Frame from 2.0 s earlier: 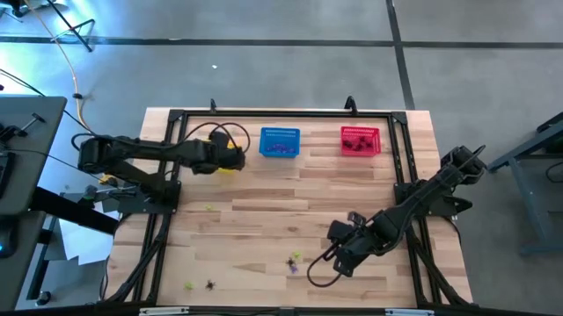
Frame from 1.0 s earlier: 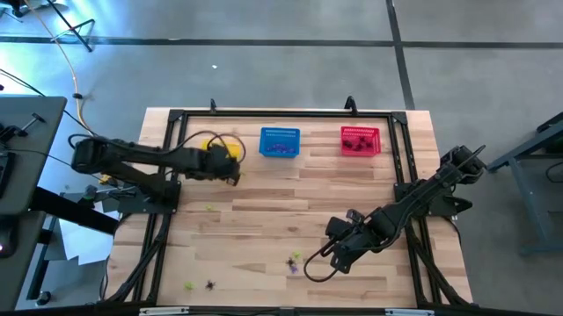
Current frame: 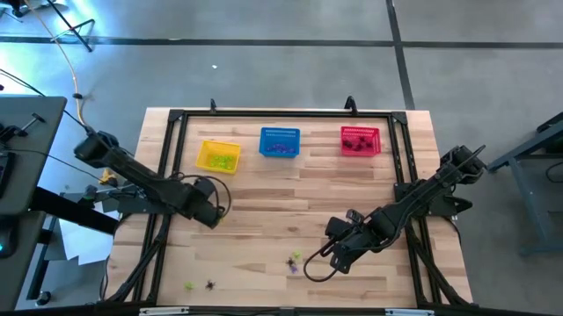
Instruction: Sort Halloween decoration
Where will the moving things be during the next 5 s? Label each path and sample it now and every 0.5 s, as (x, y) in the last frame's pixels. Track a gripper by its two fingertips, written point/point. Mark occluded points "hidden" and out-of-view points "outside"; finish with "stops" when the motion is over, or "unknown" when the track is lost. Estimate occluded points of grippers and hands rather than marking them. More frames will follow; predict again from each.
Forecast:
robot's left gripper: (202, 204)/(205, 207) (205, 203)/(211, 208) (205, 207)/(211, 211) (207, 209)/(209, 210) (210, 209)/(210, 209) (213, 198)/(213, 198) (216, 166)/(216, 166) (217, 155)/(217, 155) (215, 155)/(220, 158) (214, 199)/(219, 203) (212, 255)/(218, 260)

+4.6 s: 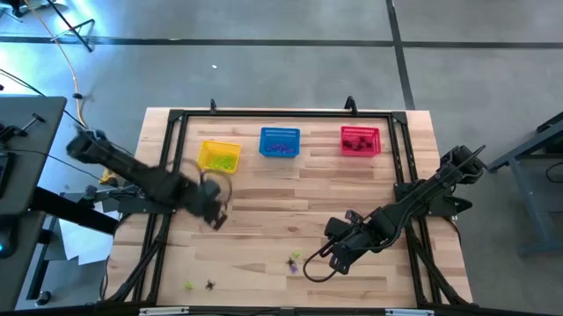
robot's left gripper: (213, 210)/(218, 214) (213, 264)/(219, 269) (199, 295)/(206, 299) (188, 293)/(196, 296) (184, 284)/(192, 287) (186, 284)/(194, 287) (191, 286)/(192, 286) (196, 286)/(196, 286) (202, 268)/(202, 268) (217, 210)/(218, 210) (211, 163)/(211, 164)

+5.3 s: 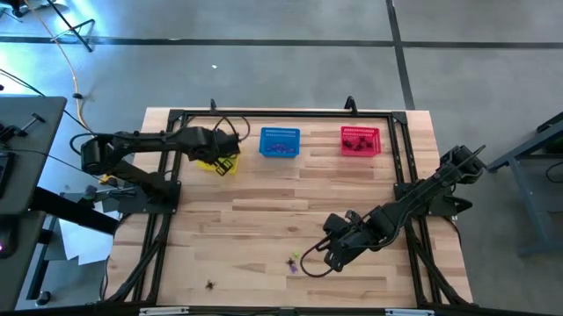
robot's left gripper: (211, 152)/(212, 153) (214, 150)/(216, 152) (216, 154)/(222, 159) (220, 184)/(226, 189) (217, 255)/(223, 260) (212, 293)/(218, 297) (205, 289)/(211, 293) (206, 287)/(213, 291) (206, 284)/(207, 284) (208, 286)/(208, 286) (203, 283)/(208, 287)

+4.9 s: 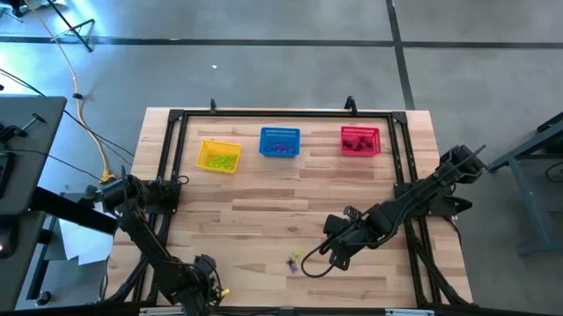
black toy spider: hidden hidden hidden hidden hidden hidden hidden (265, 225) (269, 217) (272, 216) (274, 218)
robot's left gripper: (204, 285)/(207, 287) (206, 278)/(216, 284) (207, 275)/(217, 281) (206, 274)/(216, 280) (208, 276)/(211, 278) (209, 277)/(210, 277) (234, 259)/(234, 259) (268, 226)/(268, 226) (271, 218)/(271, 218) stops
robot's right gripper: (331, 245)/(333, 238) (331, 245)/(333, 238) (331, 245)/(333, 238) (331, 245)/(333, 238) (331, 245)/(333, 238) (331, 245)/(333, 238) (331, 245)/(333, 238) (332, 245)/(332, 236) (310, 248)/(311, 239) (299, 243)/(300, 235) (283, 227)/(285, 218)

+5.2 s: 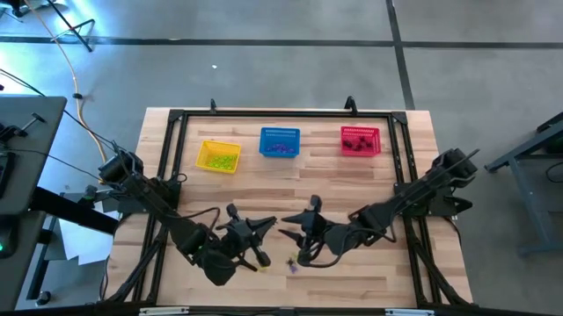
black toy spider: (275, 219) (276, 219) (276, 220) (276, 221) (277, 218) (280, 213) hidden hidden hidden hidden (355, 144)
robot's left gripper: (276, 218)/(276, 218) (277, 219)/(277, 219) (277, 218)/(277, 218) (278, 217)/(278, 217) (278, 217)/(279, 218) (276, 213)/(281, 220) (271, 206)/(276, 213) (271, 203)/(277, 210) (273, 193)/(278, 199) (274, 183)/(280, 189) (280, 195)/(284, 202)
robot's right gripper: (279, 230)/(282, 220) (275, 227)/(277, 217) (273, 225)/(275, 218) (273, 224)/(273, 224) (273, 225)/(273, 225) (277, 221)/(277, 221) (338, 180)/(338, 180) (375, 153)/(375, 153) (363, 140)/(363, 140) (359, 142)/(361, 142) (350, 148)/(356, 146)

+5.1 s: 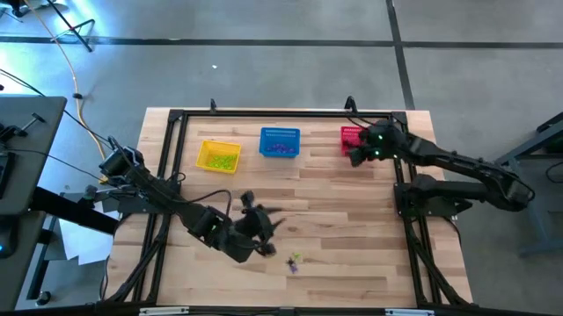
robot's left gripper: (283, 207)/(286, 214) (281, 241)/(282, 248) (276, 259)/(277, 267) (266, 271)/(267, 279) (260, 267)/(261, 275) (259, 266)/(260, 274) (256, 265)/(257, 272) (255, 265)/(256, 273) (257, 262)/(258, 270) (269, 237)/(271, 244) (280, 238)/(282, 246)
robot's right gripper: (345, 153)/(351, 150) (337, 204)/(340, 199) (318, 261)/(319, 253) (303, 270)/(303, 260) (300, 260)/(300, 250) (297, 259)/(297, 250) (296, 257)/(296, 248) (298, 254)/(298, 251) (295, 252)/(295, 252) (285, 249)/(285, 249) (286, 243)/(286, 243)

